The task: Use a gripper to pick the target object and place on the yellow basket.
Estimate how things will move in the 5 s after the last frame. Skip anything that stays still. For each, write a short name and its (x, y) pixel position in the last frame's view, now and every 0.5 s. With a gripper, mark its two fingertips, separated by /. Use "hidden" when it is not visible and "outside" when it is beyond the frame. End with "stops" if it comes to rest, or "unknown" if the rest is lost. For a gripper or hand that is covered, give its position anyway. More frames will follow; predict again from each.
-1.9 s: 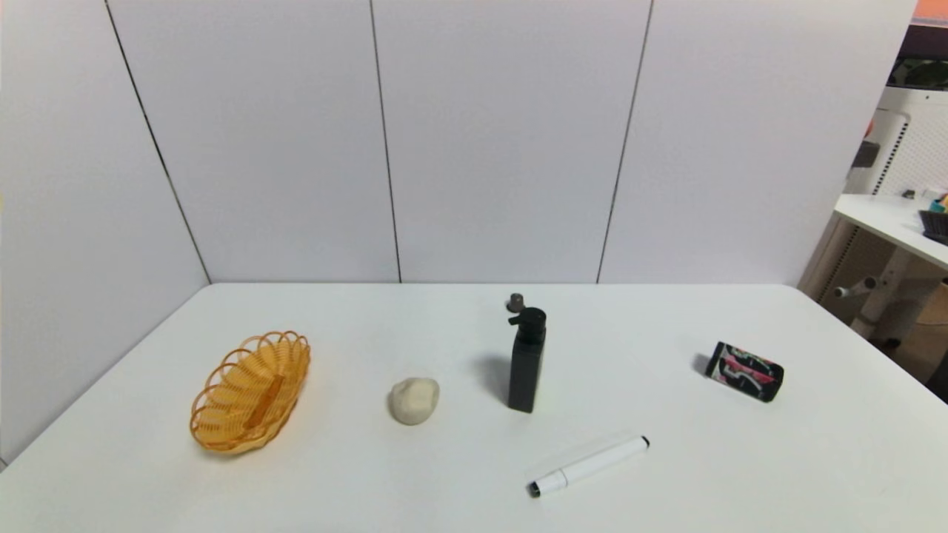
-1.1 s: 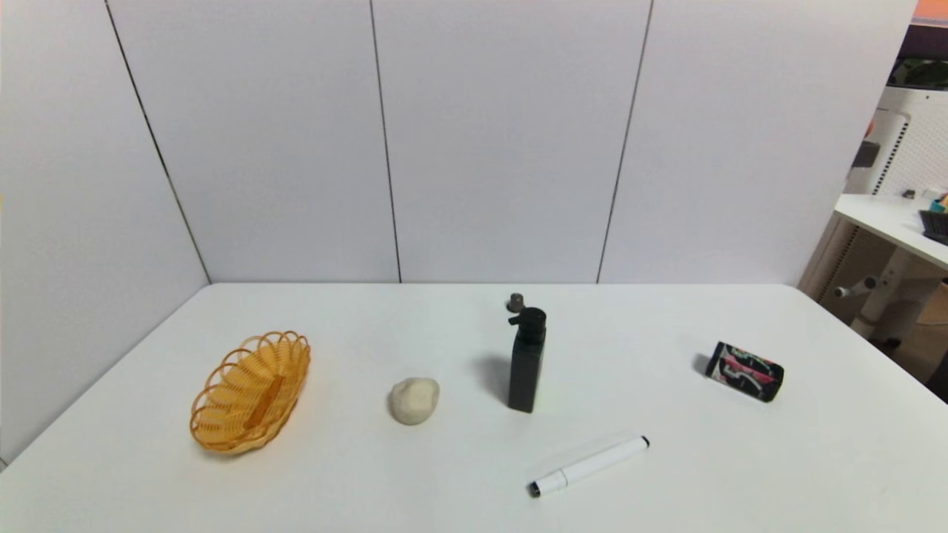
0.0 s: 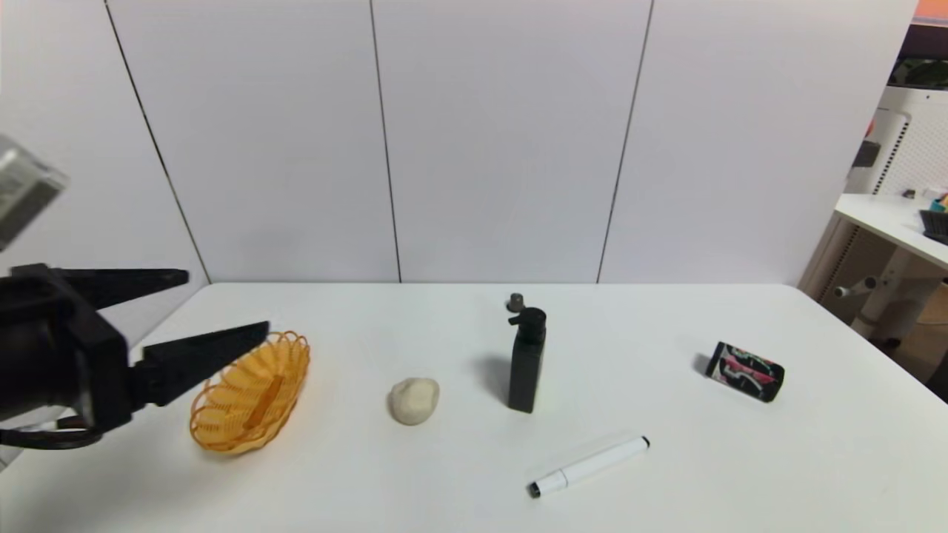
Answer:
robot's left gripper: (171, 259)/(255, 304) (317, 303)/(385, 354) (377, 310)/(450, 346) (414, 340)/(493, 365) (467, 354)/(546, 374) (492, 346)/(567, 360) (490, 348)/(562, 358) (479, 327)/(548, 331) (490, 325)/(559, 329) (506, 334)/(540, 336) (509, 331)/(534, 333)

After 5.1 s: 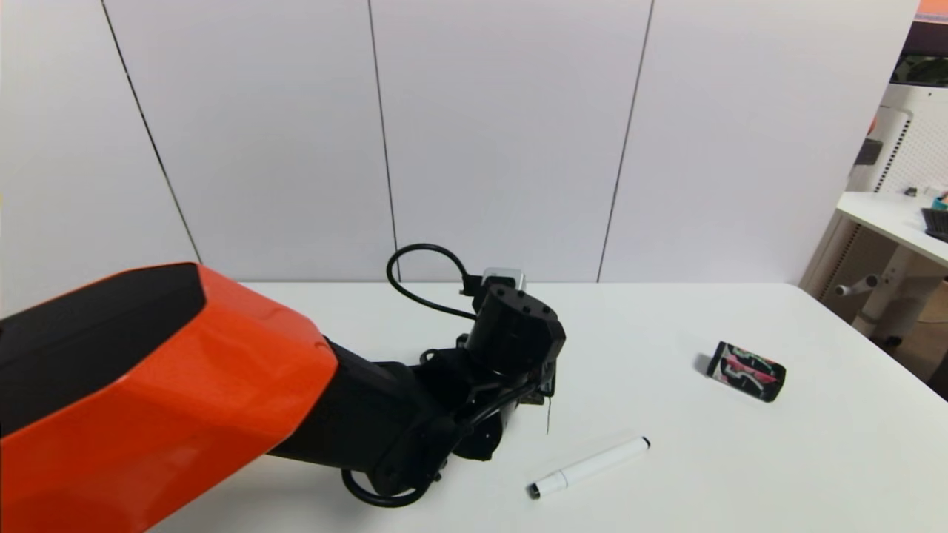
black pump bottle: hidden (433, 285) (310, 268) (255, 313) (252, 334) (257, 345) (258, 353) (259, 362) stops
robot's left gripper: (506, 323)/(531, 325) (416, 251)/(443, 254) (286, 250)/(312, 252) (237, 297)/(265, 296) (241, 319)/(267, 317) (245, 334)/(274, 332) (229, 341)/(287, 338) (221, 334)/(292, 331) (163, 347)/(251, 345) (28, 406)/(140, 410) outside/(38, 505)

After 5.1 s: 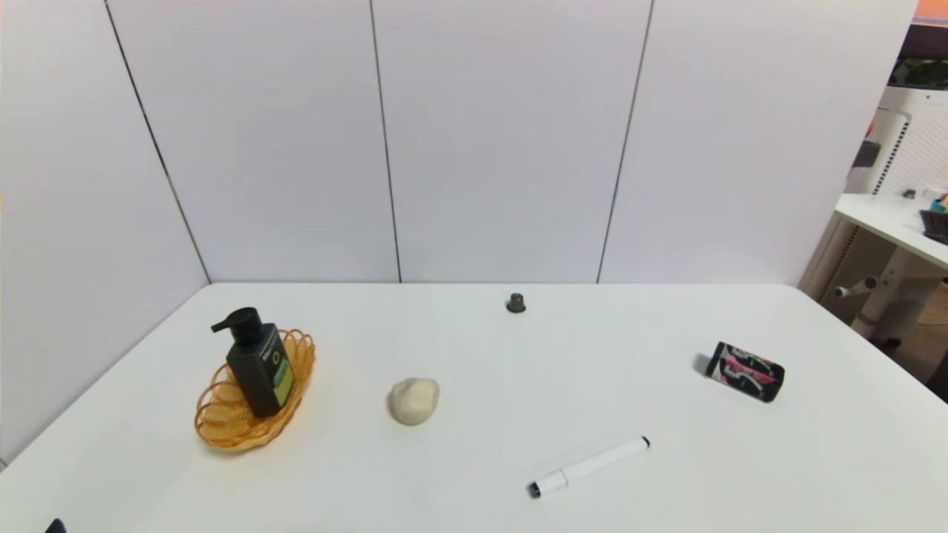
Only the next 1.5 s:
robot's left gripper: outside/(33, 516) outside stops

